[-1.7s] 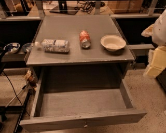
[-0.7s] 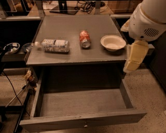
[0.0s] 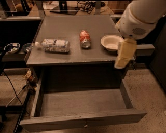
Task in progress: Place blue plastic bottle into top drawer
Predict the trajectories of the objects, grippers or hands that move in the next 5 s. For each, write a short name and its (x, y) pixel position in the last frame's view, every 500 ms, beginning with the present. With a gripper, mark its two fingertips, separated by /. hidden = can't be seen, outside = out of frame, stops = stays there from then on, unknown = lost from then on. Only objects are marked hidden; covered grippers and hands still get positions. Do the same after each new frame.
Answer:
robot gripper: (119, 68)/(115, 27) (107, 64)/(107, 28) (99, 61)/(100, 28) (93, 58)/(94, 28) (86, 55)/(88, 28) (78, 54)/(78, 28) (70, 53)/(71, 27) (65, 52)/(67, 28) (63, 53)/(65, 29) (62, 54)/(64, 30) (63, 54)/(65, 32)

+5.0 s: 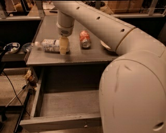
clear plastic bottle with label: (53, 46) (53, 46) (53, 46) (53, 45) (53, 45) (53, 44) (53, 42) (54, 41) (55, 44) (57, 47) (60, 51)
robot gripper: (63, 54)/(65, 32) (63, 54)/(65, 33) (63, 53)/(65, 35) (63, 51)/(65, 37) (63, 49)/(64, 40) (63, 48)/(64, 39) (65, 46)/(66, 37) (66, 46)/(67, 36) (68, 49)/(69, 39) (70, 53)/(71, 42) (72, 57)/(74, 46)

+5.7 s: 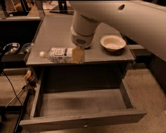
clear plastic bottle with label: (64, 55) (69, 62) (73, 68) (75, 76) (73, 80) (78, 85) (81, 88) (82, 91) (84, 94) (84, 95) (85, 96)
robot gripper: (76, 63)/(78, 51) (80, 70)/(82, 59) (84, 77)/(87, 66) (84, 85)/(88, 75) (81, 90)/(86, 79) (85, 94)/(89, 84) (87, 97)/(91, 88) (88, 99)/(92, 90) (89, 102)/(93, 94) (89, 103)/(94, 94) (89, 105)/(94, 96)

